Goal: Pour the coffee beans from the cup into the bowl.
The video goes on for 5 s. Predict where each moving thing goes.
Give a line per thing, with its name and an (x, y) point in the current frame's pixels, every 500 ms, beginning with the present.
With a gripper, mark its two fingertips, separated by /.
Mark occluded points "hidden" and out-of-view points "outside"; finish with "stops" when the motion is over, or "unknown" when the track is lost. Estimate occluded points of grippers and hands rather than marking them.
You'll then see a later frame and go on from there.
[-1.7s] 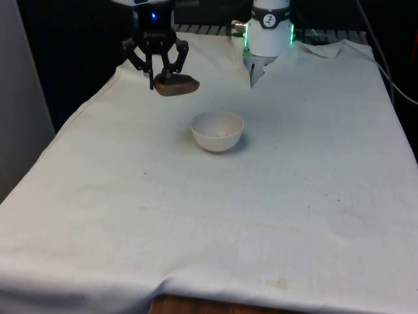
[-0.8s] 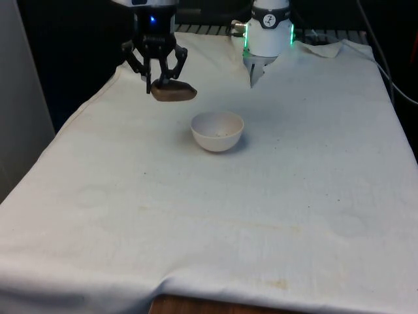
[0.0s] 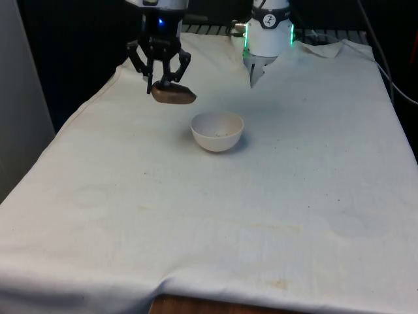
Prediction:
brown wooden cup: (172, 93) (169, 93) (170, 94) (176, 96) (179, 96) (181, 96) (183, 95) (182, 91) (181, 83) (181, 76) (185, 68)
black robot gripper: (148, 93)/(160, 91) (145, 91)/(157, 90) (146, 91)/(158, 90) (152, 92)/(164, 92) (156, 91)/(168, 91) (159, 89)/(171, 90) (160, 87)/(172, 89) (160, 81)/(172, 84) (161, 71)/(172, 76) (162, 61)/(173, 67) (168, 51)/(179, 59)

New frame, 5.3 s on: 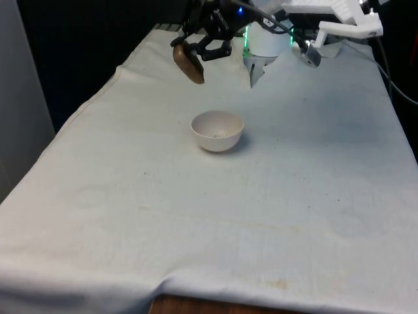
brown wooden cup: (188, 63) (197, 57) (206, 54) (206, 52) (204, 50) (202, 48) (200, 46) (203, 43) (212, 35) (214, 31) (216, 29)
dark coffee beans: hidden hidden (224, 88) (221, 102) (217, 119) (214, 137) (214, 137) (214, 137) (220, 132) (216, 134) (213, 136)
black robot gripper: (172, 44)/(182, 54) (182, 37)/(191, 47) (194, 32)/(202, 43) (195, 28)/(203, 40) (195, 26)/(201, 38) (194, 23)/(200, 35) (192, 21)/(198, 34) (197, 17)/(202, 30) (208, 9)/(212, 22) (212, 4)/(216, 18) (215, 2)/(218, 16)

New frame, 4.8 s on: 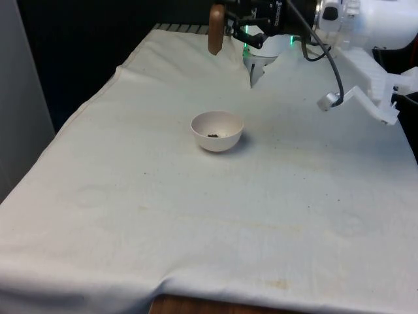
brown wooden cup: (216, 29) (216, 28) (217, 28) (224, 22) (231, 15) (236, 12) (235, 12) (227, 12) (219, 12) (210, 11) (203, 9)
black robot gripper: (215, 2)/(218, 16) (215, 2)/(218, 15) (215, 1)/(219, 15) (225, 0)/(227, 9) (235, 0)/(235, 3) (242, 0)/(241, 0) (240, 0)/(240, 0) (230, 0)/(231, 0) (220, 0)/(222, 0) (209, 0)/(212, 0) (199, 0)/(203, 0)

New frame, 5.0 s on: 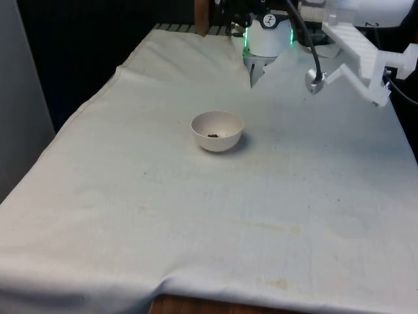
brown wooden cup: (203, 9) (197, 13) (189, 20) (182, 26) (175, 33) (169, 40) (163, 48) (157, 55) (155, 60) (161, 73) (175, 92)
black robot gripper: (199, 0)/(203, 0) (190, 0)/(195, 1) (180, 0)/(187, 7) (170, 2)/(179, 14) (161, 10)/(171, 21) (155, 18)/(164, 29) (149, 27)/(158, 37) (143, 35)/(152, 44) (139, 42)/(149, 51) (144, 55)/(155, 63) (156, 76)/(167, 83)

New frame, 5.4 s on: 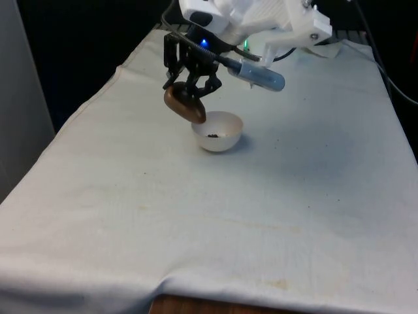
brown wooden cup: (184, 103) (194, 111) (202, 119) (212, 130) (222, 140) (229, 148) (235, 159) (240, 169) (244, 175) stops
black robot gripper: (164, 88)/(176, 94) (172, 99)/(185, 103) (180, 109)/(193, 111) (189, 122)/(202, 124) (197, 135)/(211, 135) (204, 145)/(218, 145) (208, 155)/(226, 156) (212, 165)/(233, 167) (210, 168)/(243, 171) (203, 153)/(251, 158) (202, 139)/(252, 143)

